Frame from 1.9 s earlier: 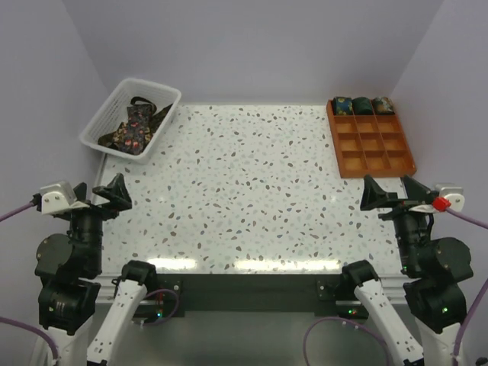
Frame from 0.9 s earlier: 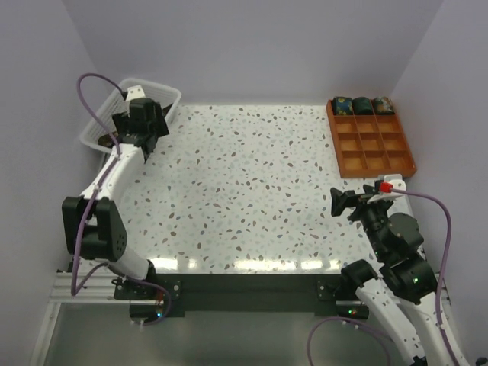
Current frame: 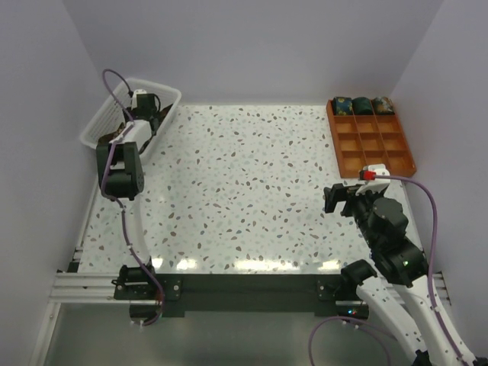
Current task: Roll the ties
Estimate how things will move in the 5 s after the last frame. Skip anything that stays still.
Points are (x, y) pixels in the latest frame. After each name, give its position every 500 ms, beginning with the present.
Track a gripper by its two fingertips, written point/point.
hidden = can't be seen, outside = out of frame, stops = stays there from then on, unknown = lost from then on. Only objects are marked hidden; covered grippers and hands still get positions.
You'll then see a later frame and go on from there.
dark floral tie: (137, 130) (134, 121) (131, 113) (147, 100) (163, 86) (187, 76) (262, 108) (275, 167) (249, 197) (241, 197) (241, 197)
robot's left gripper: (130, 132)/(142, 130) (123, 114)/(123, 114) (120, 101)/(122, 101) (130, 113)/(130, 113) (130, 90)/(130, 90) (195, 42)/(195, 42) (280, 71)/(280, 71) (238, 170)/(238, 171) (170, 181)/(186, 185) (166, 187)/(187, 188) (172, 205)/(191, 204)
robot's right gripper: (325, 187)/(354, 184) (325, 187)/(355, 184) (326, 187)/(355, 183) (326, 187)/(356, 183) (326, 187)/(356, 183) (328, 187)/(357, 183) (329, 187)/(358, 183) (326, 188)/(355, 185) (312, 188)/(340, 189) (311, 189)/(331, 191) (318, 187)/(324, 188)

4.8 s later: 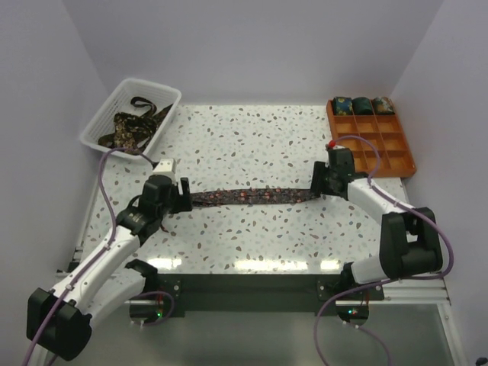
dark floral tie: (241, 197) (241, 197) (241, 197) (240, 197) (239, 196) (234, 193) stops
robot's left gripper: (171, 198)/(191, 197) (173, 215)/(192, 211) (175, 215)/(192, 210) (177, 218)/(189, 214) (164, 214)/(174, 209) (130, 196)/(139, 185) (139, 195)/(153, 180) (145, 181)/(155, 173) (144, 181)/(151, 173) (145, 179)/(149, 173) (147, 174)/(147, 174)
robot's right gripper: (312, 188)/(325, 190) (320, 187)/(322, 188) (309, 188)/(326, 191) (313, 193)/(320, 195) (318, 191)/(318, 191) (328, 189)/(328, 190) (325, 190)/(325, 190) stops

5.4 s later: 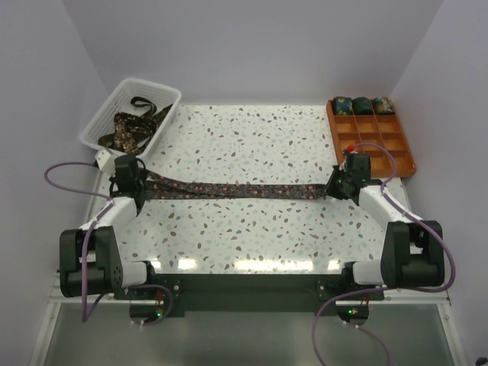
robot's left gripper: (137, 170)/(137, 170) (142, 191)/(142, 191) (137, 193)/(142, 184) (155, 170)/(174, 160) (184, 150)/(203, 150) (169, 173)/(191, 175) (166, 171)/(188, 173) (167, 172)/(188, 174) (171, 174)/(192, 177) (174, 176)/(195, 178) (175, 177)/(196, 179)
robot's right gripper: (323, 191)/(324, 191) (323, 191)/(323, 192) (326, 187)/(329, 188) (324, 182)/(339, 187) (300, 201)/(310, 201) (294, 201)/(304, 201) (293, 193)/(303, 194) (293, 187)/(302, 188) (319, 177)/(332, 180) (330, 185)/(338, 189) (333, 188)/(337, 190)

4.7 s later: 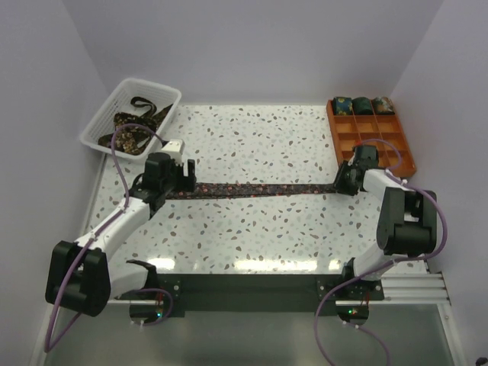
dark floral tie: (232, 191) (232, 191) (232, 191) (232, 191) (232, 191) (228, 191) (223, 191) stops
robot's left gripper: (175, 176)/(195, 179) (173, 178)/(193, 179) (165, 184)/(178, 181) (168, 184)/(177, 181) (163, 185)/(174, 181) (160, 191)/(170, 186) (150, 192)/(160, 187) (146, 186)/(164, 179) (157, 174)/(178, 171) (164, 174)/(186, 175) (163, 173)/(185, 174)
robot's right gripper: (332, 188)/(338, 191) (333, 188)/(337, 189) (333, 188)/(337, 189) (333, 188)/(335, 189) (333, 188)/(334, 189) (333, 188)/(334, 189) (326, 191)/(326, 191) (314, 185)/(321, 187) (299, 196)/(307, 196) (291, 203)/(300, 203) (289, 197)/(297, 197)

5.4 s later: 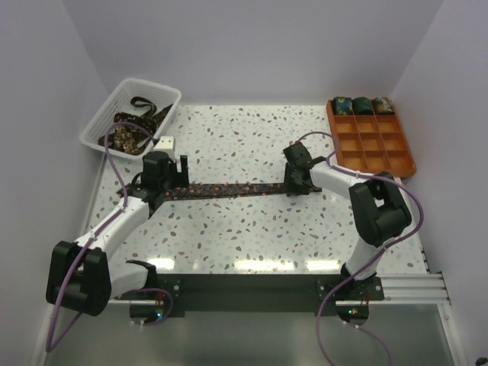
robot's left gripper: (163, 174)/(185, 174) (167, 174)/(189, 175) (175, 175)/(196, 177) (206, 183)/(222, 186) (248, 185)/(257, 187) (266, 190)/(273, 192) (266, 190)/(272, 192) (265, 190)/(272, 192) (268, 189)/(276, 191) (295, 185)/(295, 185) (297, 189)/(297, 189)
robot's right gripper: (288, 192)/(297, 193) (294, 187)/(309, 189) (315, 184)/(327, 188) (316, 185)/(321, 187) (318, 187)/(318, 187) (316, 183)/(323, 185) (311, 183)/(322, 184) (315, 185)/(323, 185) (318, 184)/(319, 184) stops

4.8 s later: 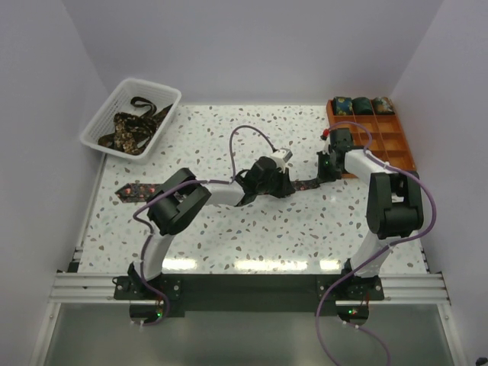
robot's left gripper: (295, 191)/(295, 191) (297, 188)/(297, 188) (296, 186)/(296, 186) (296, 186)/(296, 186) (296, 186)/(296, 186) (296, 186)/(296, 186) (294, 186)/(294, 186) (287, 188)/(287, 188) (284, 186)/(286, 186) stops
robot's right gripper: (317, 181)/(318, 182) (316, 181)/(317, 182) (317, 182)/(317, 182) (317, 178)/(317, 178) (305, 177)/(305, 177) (294, 177)/(294, 177) (292, 181)/(292, 181) (293, 181)/(293, 181) (308, 180)/(308, 180) (320, 180)/(325, 181) (314, 178)/(317, 178)

